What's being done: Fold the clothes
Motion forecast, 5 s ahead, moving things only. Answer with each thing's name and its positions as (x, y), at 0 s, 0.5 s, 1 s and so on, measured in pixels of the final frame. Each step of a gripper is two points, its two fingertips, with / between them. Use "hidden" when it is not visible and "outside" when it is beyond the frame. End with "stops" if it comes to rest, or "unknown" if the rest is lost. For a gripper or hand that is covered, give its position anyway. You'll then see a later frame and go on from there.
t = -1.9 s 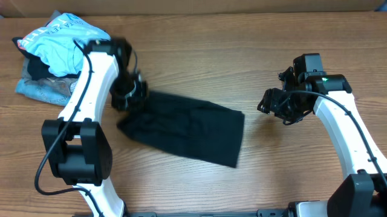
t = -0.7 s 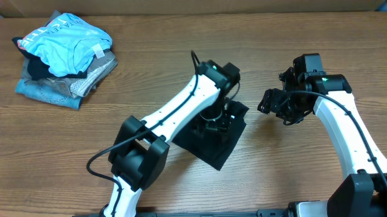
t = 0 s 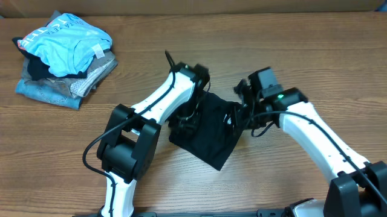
black garment with white tag: (207, 129) (203, 130) (202, 133) (205, 129) (163, 68) (94, 53) (61, 46) stops
robot's left gripper: (179, 132)/(188, 134) (161, 131)/(177, 132) (166, 111)/(191, 111) (196, 130)/(196, 130) (145, 50)/(146, 49) (26, 55)/(46, 38) (16, 65)/(41, 48) (45, 101)/(101, 110) (70, 114)/(112, 112) (89, 115)/(125, 115) (99, 121)/(131, 123)
robot's right gripper: (226, 123)/(235, 122) (229, 142)/(235, 142) (229, 138)/(239, 138) (230, 137)/(239, 137) (249, 111)/(257, 113) (250, 118)/(258, 120) (252, 98)/(262, 100) (305, 128)/(322, 125) (290, 114)/(319, 115) (273, 96)/(304, 97) (276, 95)/(307, 98)

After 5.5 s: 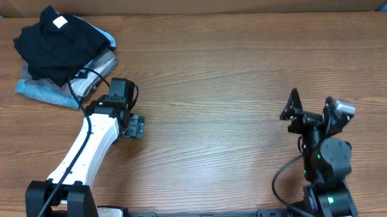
robot's left gripper: (104, 127)/(134, 130) (104, 127)/(134, 130) (104, 127)/(134, 130) (104, 127)/(134, 130) (105, 127)/(135, 130) (93, 103)/(128, 101) (78, 128)/(117, 123) (95, 131)/(127, 125) stops
robot's right gripper: (294, 92)/(327, 100) (291, 117)/(323, 118) (281, 119)/(310, 122) stops

